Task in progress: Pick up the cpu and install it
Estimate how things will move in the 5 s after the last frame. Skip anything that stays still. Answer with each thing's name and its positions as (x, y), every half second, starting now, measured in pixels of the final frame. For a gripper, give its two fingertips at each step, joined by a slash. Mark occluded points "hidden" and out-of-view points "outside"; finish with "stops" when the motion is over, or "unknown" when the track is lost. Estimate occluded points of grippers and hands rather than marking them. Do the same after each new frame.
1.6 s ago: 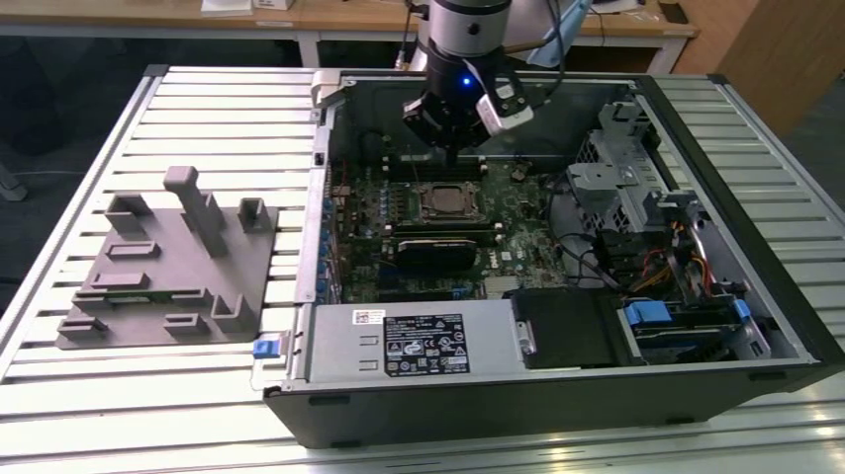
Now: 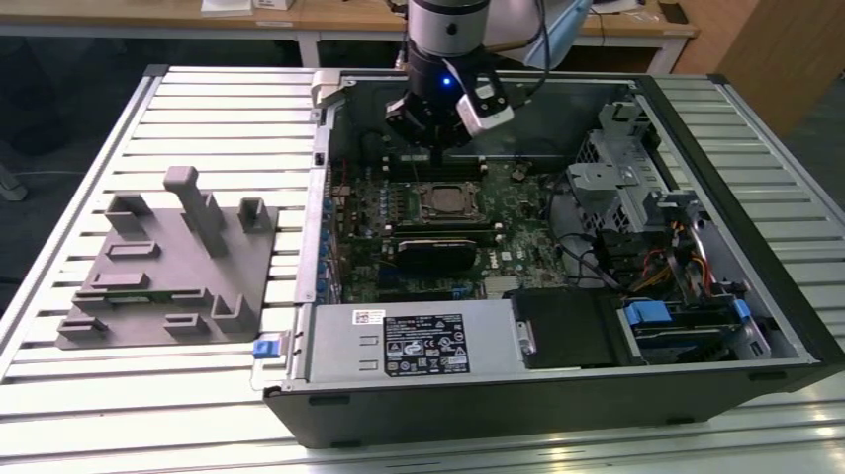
gripper: (434, 170)/(433, 170) (429, 170)/(428, 170) (427, 170)/(426, 170) (420, 170)/(420, 170) (414, 170)/(414, 170) (410, 171)/(409, 171) (407, 169)/(406, 169) (405, 167)/(404, 167) stops

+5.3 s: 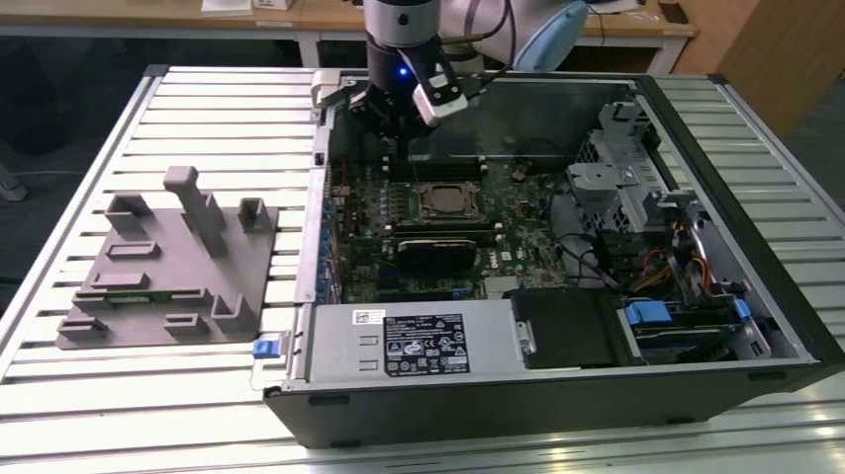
metal CPU socket lever: (415, 167) (415, 167) (420, 166) (429, 168) (438, 171) stops
gripper: (403, 161)/(403, 161) (406, 160)/(406, 160) (415, 160)/(415, 160) (426, 160)/(426, 160) (429, 160)/(428, 160) (429, 158)/(428, 158) (431, 160)/(430, 160) (436, 162)/(435, 162) (439, 163)/(438, 163) stops

